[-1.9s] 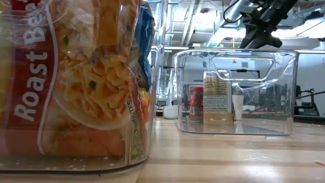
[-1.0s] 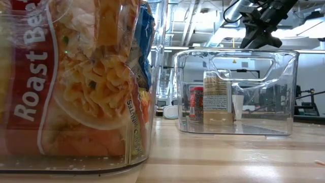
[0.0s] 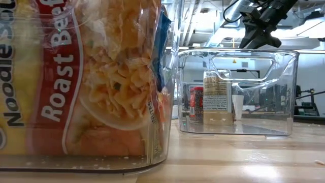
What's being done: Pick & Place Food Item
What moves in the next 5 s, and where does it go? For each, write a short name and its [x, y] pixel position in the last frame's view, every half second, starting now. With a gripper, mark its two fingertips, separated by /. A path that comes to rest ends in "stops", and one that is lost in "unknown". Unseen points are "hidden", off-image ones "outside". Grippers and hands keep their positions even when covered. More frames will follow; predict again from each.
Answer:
robot's left gripper: outside outside [63, 50]/[63, 50] [134, 30]/[134, 30] [154, 9]/[154, 8] outside outside outside outside outside outside
robot's right gripper: [240, 50]/[244, 54] [240, 50]/[244, 53] [232, 42]/[235, 47] [205, 9]/[206, 17] outside outside outside outside outside outside outside

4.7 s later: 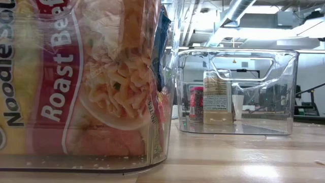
purple and yellow snack packet: hidden hidden [212, 15] [221, 26] [231, 38] [225, 48] [224, 58] [223, 65] [223, 68] [223, 72] [223, 74]
robot's left gripper: outside outside outside outside outside [140, 19]/[140, 9] [139, 27]/[139, 17] stops
robot's right gripper: outside outside [218, 8]/[218, 8] [228, 16]/[228, 16] [230, 32]/[230, 32] [226, 43]/[226, 43] [224, 52]/[224, 52] [222, 64]/[222, 64] [222, 65]/[222, 66] stops

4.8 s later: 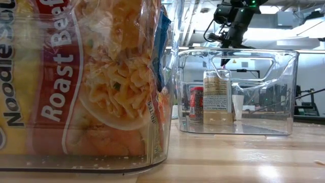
robot's left gripper: [139, 27]/[140, 17] [140, 24]/[140, 13] [141, 21]/[142, 10] [142, 17]/[143, 5] [143, 17]/[144, 6] [158, 29]/[162, 19] [183, 55]/[186, 49] [187, 77]/[187, 77] [188, 83]/[188, 83] [186, 88]/[186, 88] [190, 92]/[190, 92]
robot's right gripper: [223, 67]/[223, 67] [221, 66]/[224, 67] [222, 66]/[228, 68] [222, 69]/[227, 70] [216, 66]/[221, 68] [223, 46]/[228, 48] [232, 36]/[237, 39] [236, 33]/[240, 36] [236, 33]/[241, 37] [237, 30]/[241, 34] [237, 30]/[242, 33]

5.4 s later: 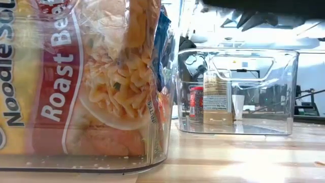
robot's left gripper: [198, 92]/[198, 92] [204, 52]/[204, 52] [162, 38]/[162, 37] [113, 63]/[118, 60] [117, 64]/[121, 58] [117, 75]/[121, 73] [115, 92]/[115, 96] [114, 100]/[113, 107] [111, 98]/[111, 104] [111, 94]/[111, 94] [112, 73]/[112, 73]
robot's right gripper: [237, 29]/[242, 33] [237, 29]/[241, 32] [243, 24]/[247, 28] [249, 20]/[253, 24] [248, 21]/[253, 25] [246, 24]/[250, 28] [245, 24]/[250, 28] [246, 26]/[251, 29] stops

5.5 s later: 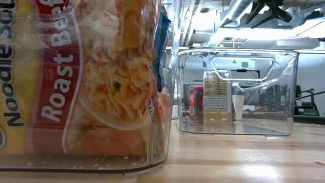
robot's left gripper: [126, 43]/[126, 43] [128, 6]/[128, 6] outside [124, 2]/[124, 2] outside outside [143, 13]/[146, 2] [148, 51]/[148, 48] [118, 52]/[118, 52] [123, 30]/[123, 30] [115, 40]/[115, 39]

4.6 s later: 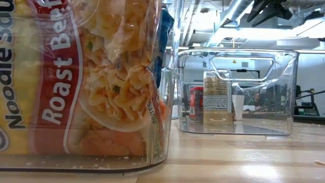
robot's left gripper: [116, 33]/[116, 33] [118, 42]/[119, 39] [132, 36]/[134, 31] [142, 54]/[142, 53] [147, 10]/[148, 6] outside outside outside outside outside [146, 49]/[153, 47]
robot's right gripper: [248, 24]/[252, 27] [248, 24]/[252, 27] [248, 23]/[252, 27] [249, 24]/[253, 28] [250, 25]/[254, 28] [247, 16]/[249, 20] outside outside/[235, 3] outside/[229, 4] outside/[225, 2] outside

